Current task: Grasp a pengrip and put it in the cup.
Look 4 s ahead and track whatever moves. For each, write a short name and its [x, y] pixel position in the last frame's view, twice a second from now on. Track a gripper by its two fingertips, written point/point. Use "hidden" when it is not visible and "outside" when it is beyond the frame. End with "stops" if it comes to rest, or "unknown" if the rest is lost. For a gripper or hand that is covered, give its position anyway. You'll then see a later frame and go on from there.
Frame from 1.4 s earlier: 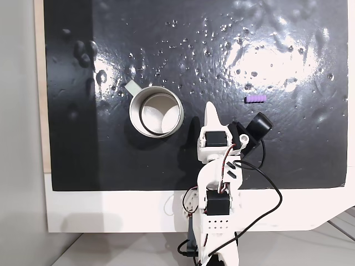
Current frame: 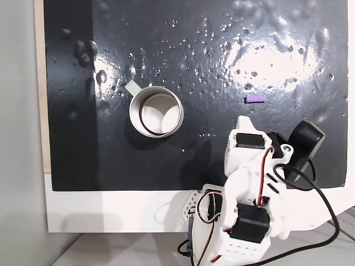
purple pen grip: [255, 99] [255, 99] [255, 99] [255, 99] hidden [274, 98] hidden hidden hidden
gripper: [246, 119]/[246, 118] [271, 113]/[278, 90] [278, 108]/[284, 81] [261, 104]/[265, 81] [257, 108]/[258, 98] [265, 103]/[265, 102] [285, 99]/[285, 98] [202, 106]/[202, 105] [156, 121]/[155, 121]

